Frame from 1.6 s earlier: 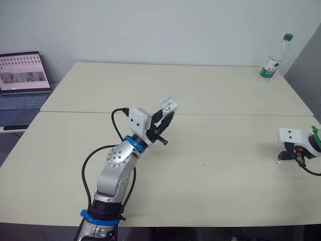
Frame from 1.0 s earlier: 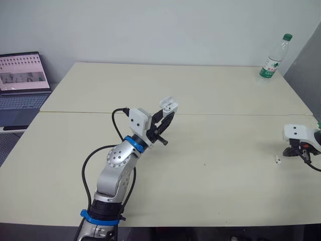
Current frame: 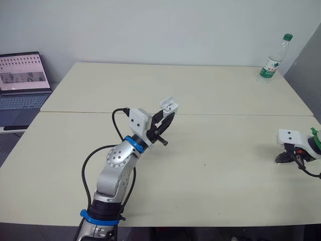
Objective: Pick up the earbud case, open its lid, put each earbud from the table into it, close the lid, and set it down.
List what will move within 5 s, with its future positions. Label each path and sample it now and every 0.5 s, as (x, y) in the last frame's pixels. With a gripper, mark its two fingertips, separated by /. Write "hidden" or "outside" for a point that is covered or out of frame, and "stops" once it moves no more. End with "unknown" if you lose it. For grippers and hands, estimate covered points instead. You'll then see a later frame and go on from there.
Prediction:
white earbud: hidden hidden hidden hidden (285, 164) (287, 164) (286, 163) (285, 163) (284, 163) (255, 140) (225, 117)
right gripper: (276, 163)/(275, 161) (277, 163)/(276, 161) (277, 163)/(276, 161) (277, 163)/(276, 161) (280, 164)/(280, 162) (280, 144)/(280, 143) (289, 168)/(278, 150) (289, 170)/(281, 159) (287, 169)/(279, 158) (255, 145)/(251, 136) (224, 121)/(223, 114)

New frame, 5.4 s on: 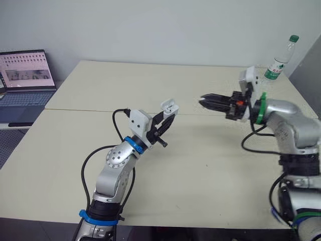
white earbud case: (170, 108) (171, 101) (173, 99) (175, 100) (176, 100) (176, 100) (176, 100) (177, 101) (182, 108) (186, 113) (184, 113)
white earbud: (202, 99) (176, 91) (178, 88) (181, 90) (182, 93) (182, 93) (181, 95) (180, 98) (185, 106) (189, 113) (188, 113)
left gripper: (167, 111)/(175, 114) (169, 104)/(178, 106) (171, 102)/(180, 105) (172, 103)/(181, 106) (173, 103)/(182, 106) (173, 103)/(182, 106) (173, 103)/(182, 106) (174, 104)/(182, 107) (179, 110)/(186, 114) (182, 115)/(190, 120) (181, 116)/(188, 121)
right gripper: (199, 102)/(201, 97) (172, 92)/(176, 88) (174, 89)/(178, 85) (177, 91)/(181, 87) (178, 94)/(182, 89) (178, 94)/(182, 90) (175, 95)/(185, 88) (173, 97)/(186, 87) (174, 97)/(181, 92) (176, 98)/(177, 96) (181, 97)/(182, 95)

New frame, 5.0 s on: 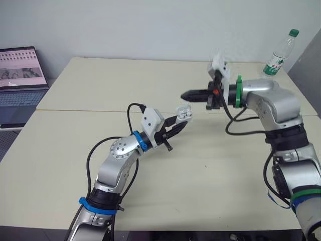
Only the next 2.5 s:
white earbud case: (184, 113) (185, 117) (183, 121) (181, 140) (179, 154) (173, 155)
left gripper: (181, 116)/(188, 121) (181, 118)/(188, 123) (179, 119)/(186, 125) (179, 140)/(185, 143) (175, 155)/(178, 157) (147, 158)/(151, 160)
right gripper: (181, 97)/(182, 95) (181, 102)/(183, 100) (184, 112)/(186, 110) (200, 130)/(206, 114) (203, 161)/(207, 135) (209, 156)/(213, 133)

